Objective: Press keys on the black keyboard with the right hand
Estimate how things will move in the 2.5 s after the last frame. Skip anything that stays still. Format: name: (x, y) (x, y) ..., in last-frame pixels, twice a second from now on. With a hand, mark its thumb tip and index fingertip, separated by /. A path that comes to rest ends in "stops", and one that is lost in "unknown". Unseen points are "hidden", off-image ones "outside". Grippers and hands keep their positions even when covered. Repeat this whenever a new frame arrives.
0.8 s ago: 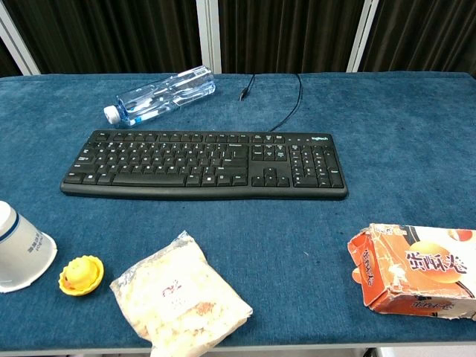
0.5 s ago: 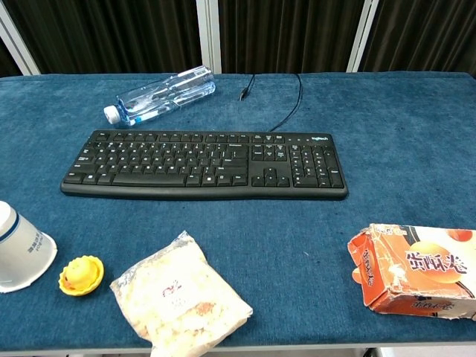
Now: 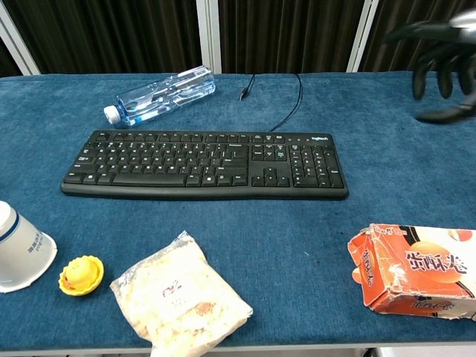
black five-fingered robot hand: (418, 118)/(385, 40) (322, 117)/(297, 89) (260, 121)/(240, 125) (250, 131)/(231, 136) (250, 110)/(229, 112) outside

